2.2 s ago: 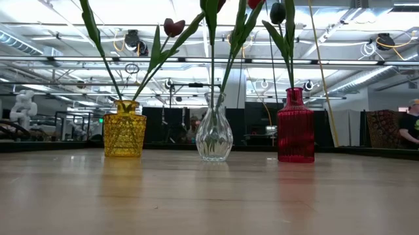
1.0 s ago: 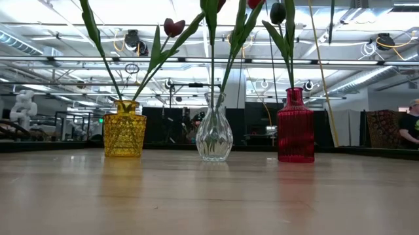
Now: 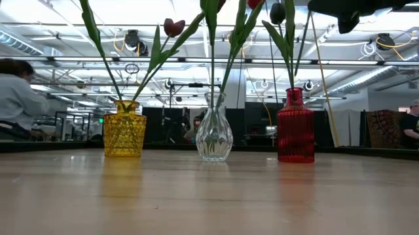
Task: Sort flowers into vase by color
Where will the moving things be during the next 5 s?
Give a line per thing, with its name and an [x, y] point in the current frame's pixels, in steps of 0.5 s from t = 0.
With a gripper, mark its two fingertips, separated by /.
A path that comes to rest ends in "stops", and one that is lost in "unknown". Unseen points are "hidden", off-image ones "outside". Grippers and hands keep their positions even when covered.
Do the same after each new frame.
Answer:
dark tulip with green stem: [306, 26] [303, 31] [300, 38] [301, 49] [306, 60] [304, 64] stops
robot's left gripper: outside outside outside outside outside outside outside outside outside outside [86, 12]/[84, 10]
robot's right gripper: [309, 5]/[309, 5] [305, 14]/[305, 14] [299, 26]/[299, 26] [295, 41]/[295, 41] [298, 49]/[297, 52] [313, 57]/[308, 65] [335, 48]/[327, 54] [337, 58]/[337, 58] [338, 51]/[338, 51] stops

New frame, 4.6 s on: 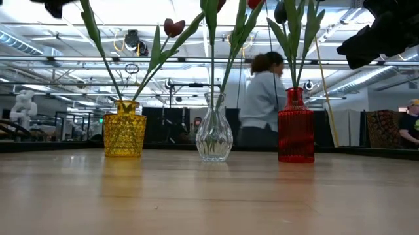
robot's left gripper: outside [86, 17]/[85, 15] [88, 45]/[87, 44] [83, 41]/[83, 41] [90, 42]/[90, 42] [98, 46]/[98, 46] [102, 49]/[102, 49] [101, 48]/[101, 48] [103, 51]/[103, 51] [103, 53]/[103, 53] [105, 58]/[105, 58]
robot's right gripper: [338, 50]/[338, 50] [340, 46]/[340, 47] [342, 44]/[342, 44] [343, 40]/[343, 40] [360, 42]/[360, 42] [365, 40]/[365, 40] [363, 46]/[362, 46] [359, 40]/[359, 40] [337, 52]/[337, 52] [331, 61]/[331, 61] [329, 66]/[329, 66]

